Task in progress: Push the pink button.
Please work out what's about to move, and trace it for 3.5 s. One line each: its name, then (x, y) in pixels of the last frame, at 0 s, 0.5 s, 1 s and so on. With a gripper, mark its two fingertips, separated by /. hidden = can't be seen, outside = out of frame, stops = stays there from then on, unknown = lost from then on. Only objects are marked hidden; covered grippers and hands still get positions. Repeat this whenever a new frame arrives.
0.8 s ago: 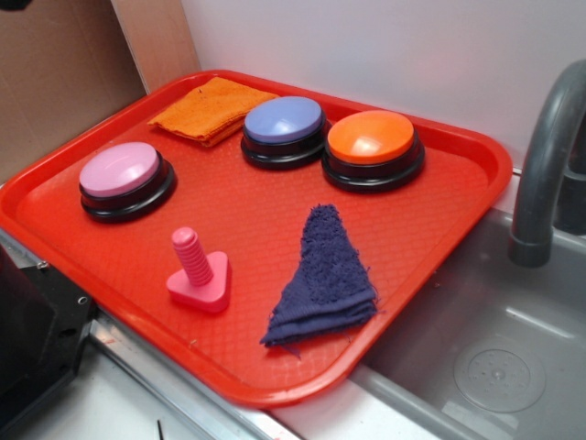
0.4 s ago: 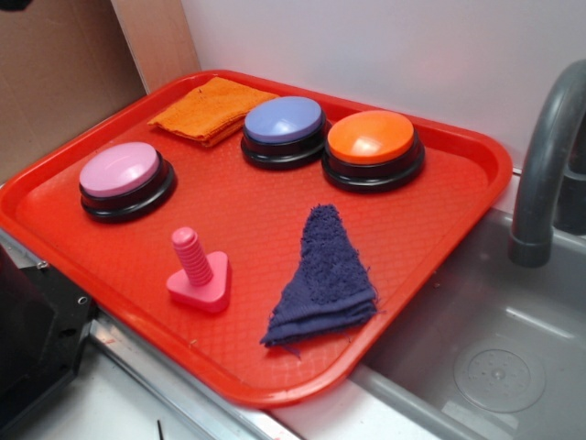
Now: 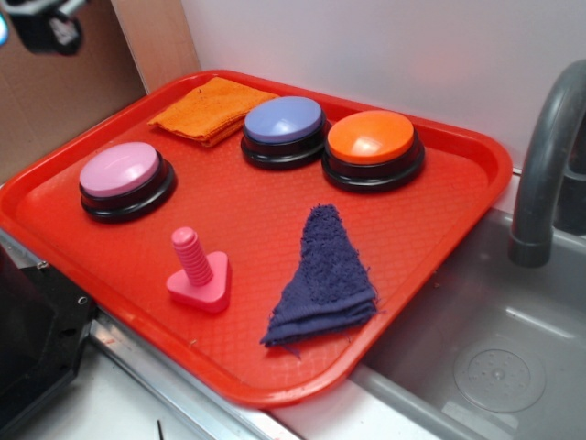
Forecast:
robot's right gripper: (4, 48)/(67, 52) (70, 129)/(128, 137) (90, 158)/(141, 170) (98, 160)/(146, 173) (72, 127)/(121, 144) (68, 119)/(119, 137) (65, 92)/(117, 105) (64, 83)/(116, 95)

